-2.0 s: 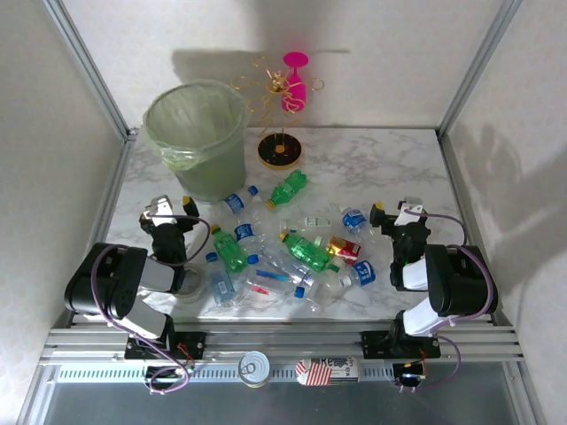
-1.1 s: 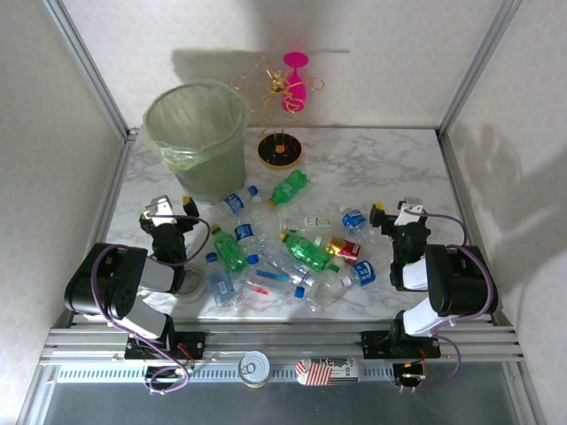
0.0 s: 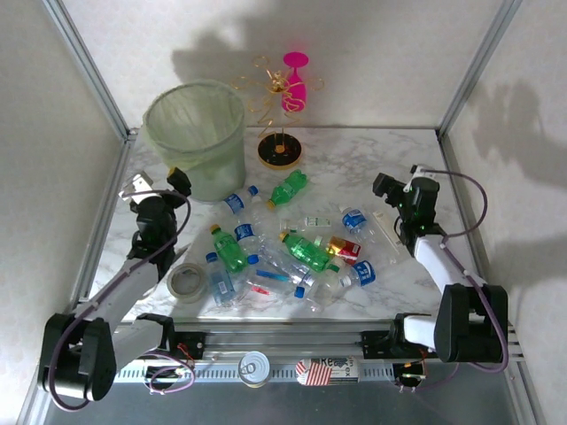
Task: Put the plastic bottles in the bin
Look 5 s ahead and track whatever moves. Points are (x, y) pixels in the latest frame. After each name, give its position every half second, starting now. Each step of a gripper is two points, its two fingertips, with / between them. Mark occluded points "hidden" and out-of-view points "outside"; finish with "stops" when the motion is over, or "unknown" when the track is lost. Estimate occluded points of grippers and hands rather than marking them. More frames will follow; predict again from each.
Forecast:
clear unlabeled bottle: (383, 239) (383, 239) (383, 234) (383, 230) (380, 216) (358, 177) (335, 184) (323, 176) (283, 138) hidden hidden
robot's left gripper: (146, 188)/(172, 170) (198, 210)/(218, 195) (236, 202)/(257, 190) (241, 198)/(263, 186) (262, 187)/(285, 180) (308, 189)/(332, 196) (323, 199)/(348, 209) (326, 199)/(342, 204) (289, 169)/(306, 171) (200, 99)/(219, 96) (185, 113)/(202, 109)
robot's right gripper: (383, 177)/(410, 188) (373, 205)/(397, 214) (370, 212)/(396, 220) (376, 212)/(397, 217) (384, 180)/(400, 185) (347, 157)/(359, 161) (327, 161)/(337, 165) (323, 162)/(335, 166) (331, 143)/(354, 148) (322, 169)/(345, 175) (323, 173)/(347, 179)

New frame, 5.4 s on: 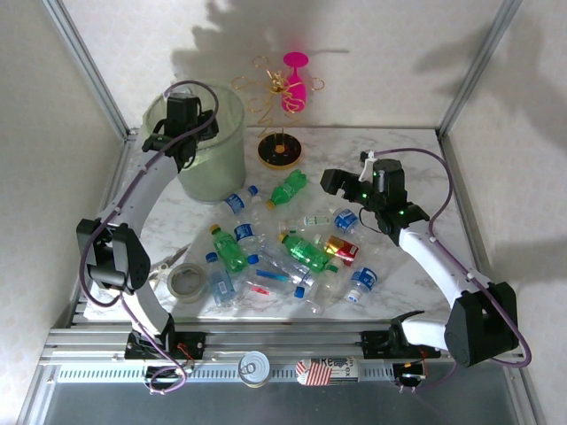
crumpled green bottle: (289, 189) (289, 189) (289, 189) (289, 189) (288, 190) (288, 187) (291, 177) (295, 186) (293, 185) (271, 152) (210, 104)
robot's left gripper: (184, 125)/(208, 119) (178, 117)/(212, 108) (219, 163)/(248, 159) (218, 185)/(244, 181) (216, 192)/(243, 187) (230, 194)/(255, 189) (275, 192)/(298, 194) (287, 192)/(307, 193) (292, 189)/(306, 191) (275, 166)/(291, 167) (202, 107)/(221, 104)
robot's right gripper: (325, 176)/(349, 182) (327, 180)/(352, 187) (299, 180)/(322, 189) (284, 177)/(306, 187) (287, 177)/(302, 186) (286, 168)/(299, 174) (289, 162)/(302, 165) (291, 169)/(303, 171) (290, 169)/(307, 171) (321, 147)/(346, 153) (330, 162)/(357, 170)

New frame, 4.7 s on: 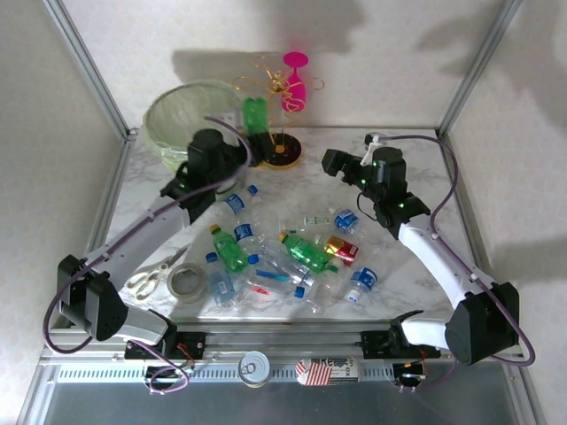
crumpled green bottle: (257, 131) (195, 99) (194, 118) hidden hidden hidden hidden hidden hidden hidden hidden
blue-label bottle with white cap: (367, 274) (367, 274) (367, 274) (367, 274) (367, 274) (367, 276) (369, 280) (369, 282) (359, 251) (334, 201) (316, 191)
robot's left gripper: (251, 134)/(268, 133) (180, 100)/(198, 94) (186, 125)/(203, 120) (175, 116)/(206, 105) (203, 116)/(235, 109) (256, 171)/(284, 174) (272, 185)/(299, 187) (275, 187)/(301, 189) (272, 185)/(299, 187) (280, 186)/(305, 192) (308, 194)/(329, 206)
robot's right gripper: (328, 153)/(355, 161) (330, 168)/(358, 175) (334, 172)/(362, 177) (333, 173)/(361, 178) (339, 197)/(368, 204) (357, 229)/(381, 242) (365, 252)/(387, 267) (367, 264)/(385, 276) (361, 231)/(378, 240) (326, 174)/(339, 180) (301, 165)/(313, 167)

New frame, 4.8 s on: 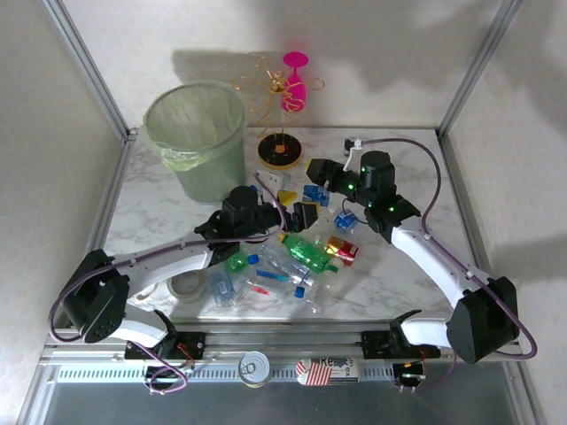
blue-label bottle with white cap: (317, 191) (314, 190) (310, 189) (287, 174) (233, 112) hidden hidden hidden hidden hidden hidden
robot's left gripper: (297, 195)/(319, 205) (312, 191)/(330, 201) (312, 191)/(325, 196) (293, 180)/(307, 185) (233, 115)/(252, 115) (195, 107)/(214, 104) (192, 119)/(218, 114) (184, 114)/(218, 106) (206, 188)/(237, 181) (196, 260)/(225, 245) (206, 280)/(231, 270)
robot's right gripper: (308, 164)/(320, 168) (300, 166)/(311, 168) (300, 164)/(314, 166) (307, 159)/(330, 162) (309, 170)/(333, 174) (307, 178)/(331, 182) (307, 181)/(331, 185) (302, 187)/(327, 189) (300, 190)/(326, 192) (300, 188)/(326, 191) (302, 193)/(328, 196)

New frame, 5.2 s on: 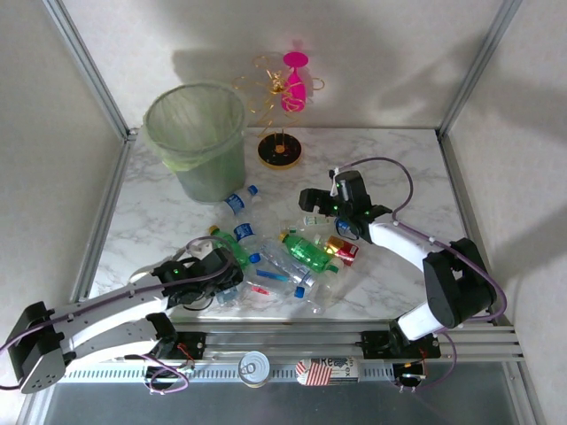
pale blue bottle with blue cap: (222, 282) (224, 282) (224, 282) (227, 280) (229, 279) (229, 278) (229, 276) (222, 237) (209, 174) (196, 112) (196, 100)
tape roll: (187, 282) (187, 282) (187, 282) (189, 284) (198, 303) (206, 318) stops
robot's left gripper: (211, 280)/(235, 271) (215, 276)/(240, 267) (212, 284)/(238, 275) (214, 282)/(239, 275) (221, 279)/(245, 272) (212, 281)/(239, 275) (214, 280)/(240, 273) (216, 268)/(231, 264) (224, 195)/(240, 191) (209, 112)/(228, 107) (190, 95)/(206, 89)
robot's right gripper: (304, 197)/(330, 201) (307, 203)/(333, 206) (309, 204)/(336, 208) (310, 204)/(337, 207) (313, 203)/(340, 206) (313, 203)/(340, 206) (313, 203)/(340, 206) (313, 203)/(340, 206) (313, 203)/(340, 206) (305, 203)/(331, 205) (305, 204)/(330, 206)

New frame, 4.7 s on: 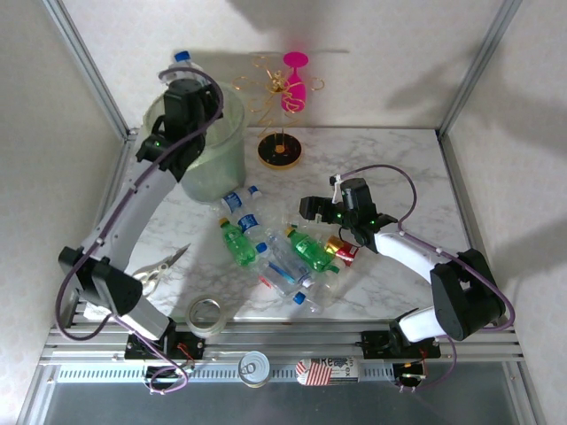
pale blue bottle with blue cap: (190, 87) (200, 108) (197, 142) (198, 159) stops
green bottle with yellow cap: (237, 243) (237, 243) (237, 243) (237, 243) (237, 243) (237, 243) (235, 245) (231, 245) (222, 224) (212, 195) (204, 146)
robot's left gripper: (192, 94)/(209, 88) (196, 111)/(212, 107) (188, 115)/(215, 107) (173, 115)/(208, 104) (195, 199)/(224, 188) (205, 242)/(231, 227) (217, 252)/(243, 239) (213, 252)/(234, 243) (213, 250)/(230, 242) (206, 204)/(224, 196) (193, 121)/(213, 113)
robot's right gripper: (303, 204)/(328, 206) (306, 205)/(332, 206) (308, 206)/(334, 207) (312, 204)/(339, 207) (318, 199)/(344, 205) (317, 194)/(344, 202) (319, 194)/(346, 202) (321, 195)/(348, 203) (324, 194)/(351, 202) (321, 193)/(348, 200) (316, 195)/(341, 200)

